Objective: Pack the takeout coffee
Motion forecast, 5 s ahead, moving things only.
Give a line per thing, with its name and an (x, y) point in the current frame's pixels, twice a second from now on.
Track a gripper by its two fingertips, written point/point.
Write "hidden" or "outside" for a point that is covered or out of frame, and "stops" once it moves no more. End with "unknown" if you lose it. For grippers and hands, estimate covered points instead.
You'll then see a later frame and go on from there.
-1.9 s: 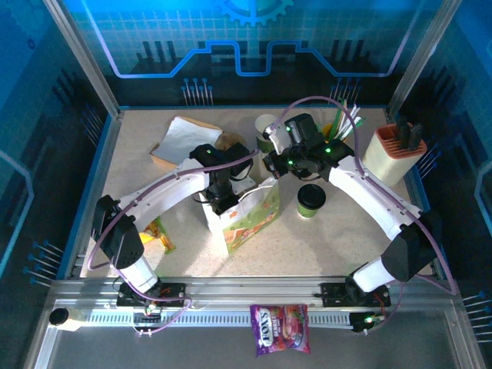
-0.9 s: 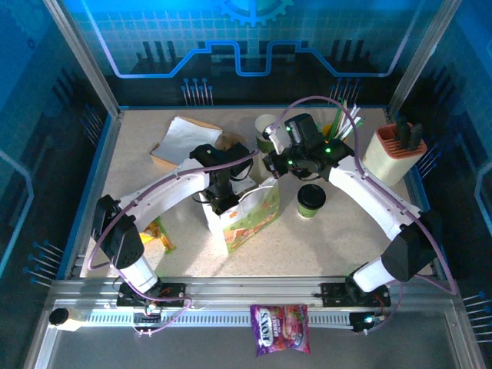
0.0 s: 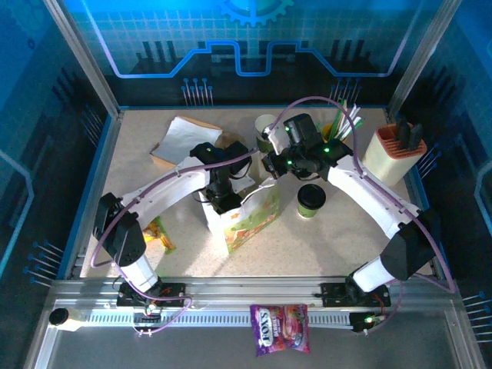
robot's left gripper: (224, 207)/(237, 218) (225, 208)/(237, 219) (225, 208)/(237, 219) (225, 208)/(237, 219) (225, 208)/(237, 219) (225, 209)/(237, 219) (224, 208)/(239, 220) (224, 200)/(244, 217) (225, 195)/(245, 213) (224, 181)/(245, 199) (216, 160)/(240, 178)
robot's right gripper: (264, 163)/(265, 163) (264, 163)/(264, 163) (263, 163)/(264, 163) (263, 163)/(264, 163) (263, 163)/(263, 162) (262, 163)/(262, 163) (261, 163)/(263, 162) (261, 163)/(264, 161) (261, 163)/(264, 162) (261, 163)/(265, 161) (259, 160)/(271, 154)

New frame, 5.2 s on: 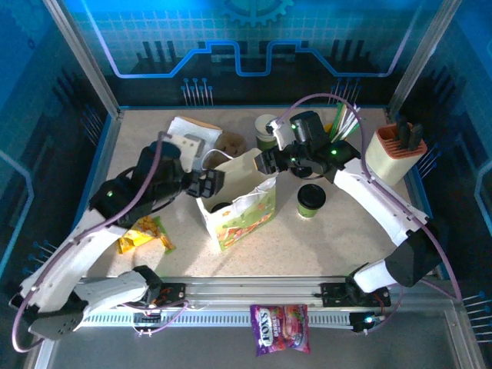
green coffee cup with black lid: (224, 218) (224, 218) (223, 213) (222, 207) (223, 207) (226, 205) stops
robot's left gripper: (192, 163)/(220, 173) (191, 201)/(211, 202) (200, 190)/(216, 192) (196, 168)/(215, 171) (197, 178)/(204, 180) (204, 173)/(206, 174) (207, 170)/(211, 171) (203, 163)/(219, 169) (198, 156)/(221, 163) stops
robot's right gripper: (256, 161)/(270, 154) (253, 174)/(265, 168) (260, 189)/(271, 183) (265, 188)/(281, 180) (283, 175)/(304, 165) (297, 173)/(320, 166) (307, 186)/(333, 180) (303, 196)/(329, 190) (303, 195)/(329, 189) (299, 198)/(324, 191) (300, 200)/(323, 193)

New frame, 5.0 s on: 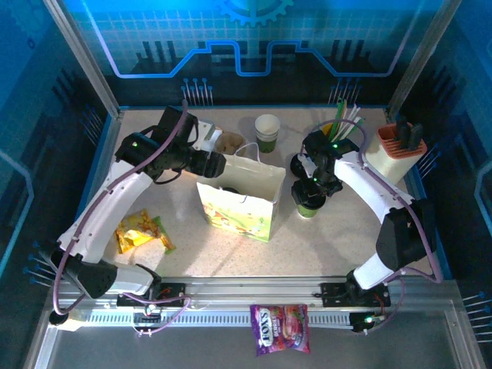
colorful paper bag: (241, 196) (241, 196) (241, 196) (241, 196) (242, 197) (252, 197) (253, 198) stops
green coffee cup with black lid: (228, 203) (228, 203) (228, 203) (228, 203) (228, 203) (238, 202) stops
green coffee cup with black lid: (311, 201) (310, 201) (311, 198) (319, 180) (324, 167) (321, 161) (302, 159) (278, 173) (273, 185) stops
robot's left gripper: (197, 157)/(220, 165) (199, 157)/(222, 166) (199, 158)/(223, 167) (199, 167)/(214, 171) (210, 172)/(212, 172) (224, 170)/(225, 170) stops
robot's right gripper: (300, 200)/(323, 193) (301, 201)/(322, 193) (303, 199)/(320, 193) (315, 176)/(333, 171) (323, 166)/(342, 160) (322, 164)/(341, 156) (306, 163)/(324, 152) (282, 178)/(296, 164) (275, 191)/(287, 176) (270, 190)/(282, 175) (271, 188)/(284, 173)

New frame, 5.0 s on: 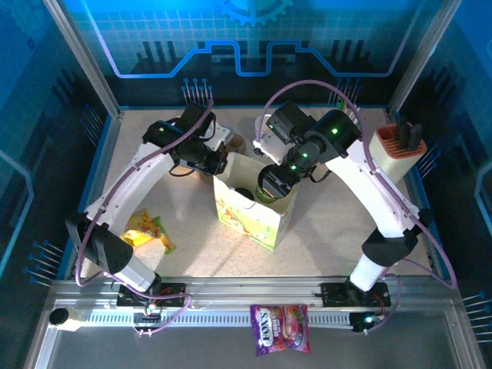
green coffee cup with black lid: (273, 184) (274, 188) (271, 194) (271, 198) (271, 201) (270, 204) (270, 207) stops
robot's right gripper: (271, 188)/(284, 174) (272, 191)/(284, 176) (268, 197)/(279, 181) (271, 203)/(281, 187) (269, 208)/(278, 192) (268, 210)/(277, 195) (267, 212)/(276, 197) (267, 215)/(276, 200) stops

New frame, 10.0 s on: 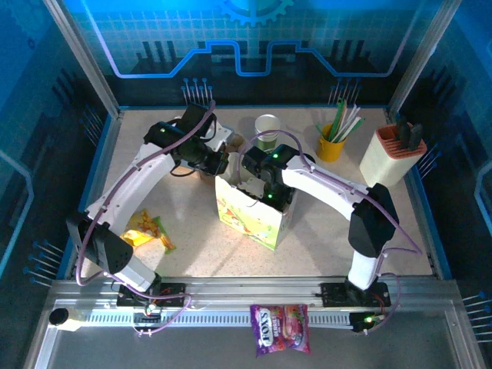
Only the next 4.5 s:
robot's left gripper: (224, 168)/(225, 168) (224, 168)/(224, 168) (224, 168)/(224, 169) (224, 168)/(225, 169) (224, 169)/(225, 169) (224, 169)/(225, 169) (224, 169)/(224, 169) (222, 169)/(226, 171) (219, 152)/(236, 159) (220, 143)/(239, 150)
robot's right gripper: (266, 221)/(275, 208) (266, 220)/(275, 207) (266, 221)/(275, 207) (260, 221)/(273, 202) (256, 217)/(270, 198) (252, 212)/(265, 192) (250, 199)/(264, 181) (272, 163)/(291, 149) (318, 126)/(340, 127) (308, 123)/(327, 122)

